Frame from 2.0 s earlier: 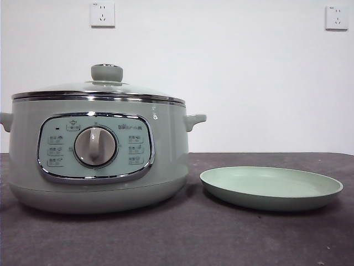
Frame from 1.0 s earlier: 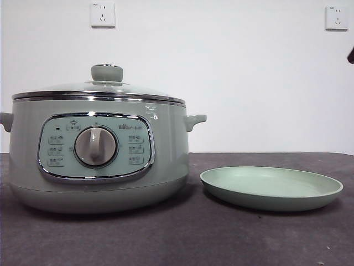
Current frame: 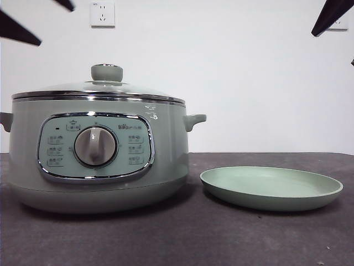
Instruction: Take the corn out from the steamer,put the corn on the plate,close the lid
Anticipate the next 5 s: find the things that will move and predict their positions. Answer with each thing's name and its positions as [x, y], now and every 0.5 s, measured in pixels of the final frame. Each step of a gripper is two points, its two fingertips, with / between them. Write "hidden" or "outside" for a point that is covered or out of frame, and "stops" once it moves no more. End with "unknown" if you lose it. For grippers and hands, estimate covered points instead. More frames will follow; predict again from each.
glass steamer lid with knob: [99, 89] [99, 89] [99, 89] [99, 89] [87, 68] [52, 10] hidden hidden hidden [43, 4] [45, 4]
yellow corn cob: hidden hidden hidden hidden hidden hidden hidden hidden [146, 95] [260, 69] [267, 159]
left gripper: [40, 43]/[73, 9] [75, 64]/[110, 43] [91, 77]/[128, 69] [95, 80]/[127, 78] [82, 53]/[113, 50] outside outside outside outside outside outside
right gripper: [314, 35]/[352, 64] [314, 35]/[352, 64] [314, 35]/[352, 64] [314, 35]/[352, 64] [281, 18]/[315, 51] [207, 17]/[241, 54] [125, 73]/[166, 87] [103, 136]/[135, 138] [135, 98]/[155, 92] [245, 76]/[267, 66] [252, 166]/[272, 158]

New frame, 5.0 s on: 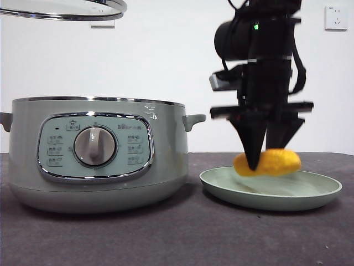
glass steamer lid with knob: [45, 4] [49, 6] [54, 9] [62, 17] [82, 61] [97, 85] [101, 89] stops
yellow corn cob: [267, 163] [267, 176] [269, 181] stops
left gripper: outside outside outside outside [74, 45]/[106, 44] [95, 75]/[125, 74] [98, 81]/[128, 80] outside outside outside outside
right gripper: [253, 170]/[272, 162] [251, 181]/[273, 173] [243, 155]/[277, 152] [258, 78]/[292, 81] [277, 32]/[312, 37] [280, 28]/[316, 34] [283, 22]/[314, 27] [288, 8]/[310, 13] outside [332, 23]/[335, 27] [345, 35]/[348, 41]

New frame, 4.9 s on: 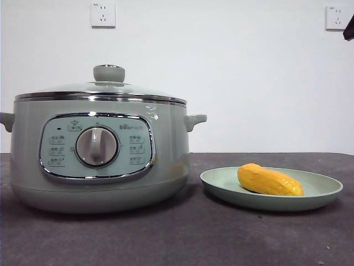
right gripper: [344, 34]/[348, 40] [346, 37]/[350, 42] [346, 37]/[350, 43] [346, 37]/[350, 43] [346, 37]/[350, 43] [347, 38]/[351, 44] [347, 38]/[351, 44] [350, 41]/[353, 46] outside outside outside

